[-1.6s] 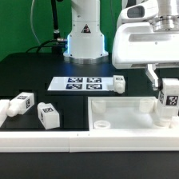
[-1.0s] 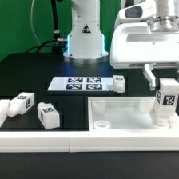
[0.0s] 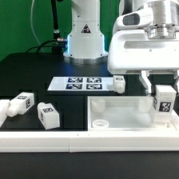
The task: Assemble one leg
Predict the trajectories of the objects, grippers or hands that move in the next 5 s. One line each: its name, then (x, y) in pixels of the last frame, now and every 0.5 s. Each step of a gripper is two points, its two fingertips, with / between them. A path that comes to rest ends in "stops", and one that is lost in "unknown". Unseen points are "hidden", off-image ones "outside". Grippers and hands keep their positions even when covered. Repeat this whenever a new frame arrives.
white table leg with tags: (163, 106) (163, 107) (163, 107) (157, 106) (150, 105) (151, 106) (157, 107) (160, 107) stops
white square tabletop: (126, 114) (126, 114) (126, 114) (124, 114) (120, 113) (119, 114) (125, 115) stops
gripper: (156, 94)/(172, 94) (143, 92)/(177, 92) (141, 95)/(177, 94) (133, 99)/(169, 100) (142, 100)/(158, 100) (140, 100)/(156, 102) (147, 100)/(159, 104) (151, 99)/(161, 104) (142, 96)/(172, 104) (141, 96)/(177, 101) (147, 97)/(175, 100)

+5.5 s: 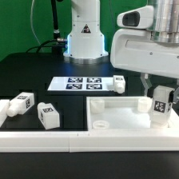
gripper: (154, 97)/(169, 100) (156, 96)/(163, 101) (155, 95)/(163, 103) (149, 94)/(177, 104) (141, 96)/(177, 102) (144, 99)/(172, 102) (149, 101)/(165, 104) (153, 102)/(163, 107) (163, 101)/(166, 106) (161, 98)/(168, 110) (161, 100)/outside

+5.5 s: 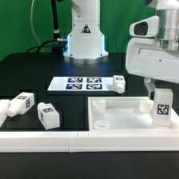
gripper: (157, 100)/outside (140, 104)/(176, 108) (142, 103)/(175, 109) (151, 105)/(174, 114) (153, 107)/(163, 112) (153, 108)/(163, 112) (156, 107)/(157, 112) (157, 107)/(156, 111) (153, 102)/(177, 110) (146, 102)/outside (155, 103)/(168, 107)

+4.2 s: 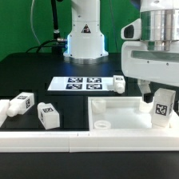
gripper: (150, 102)/(177, 109) (149, 102)/(176, 108) (153, 102)/(162, 107) (161, 102)/(160, 107) (153, 99)/(168, 107) (144, 99)/(174, 107) (146, 102)/(177, 107) (155, 103)/(169, 107) (160, 103)/(164, 108) (166, 103)/(164, 108) (166, 101)/(165, 109)

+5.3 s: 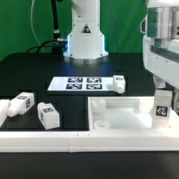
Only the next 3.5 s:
gripper: (162, 98)/(177, 108) (155, 99)/outside (146, 100)/outside (154, 102)/(168, 105) (152, 101)/(158, 106) (156, 100)/(155, 105) (159, 94)/(157, 103) (166, 70)/(165, 77)

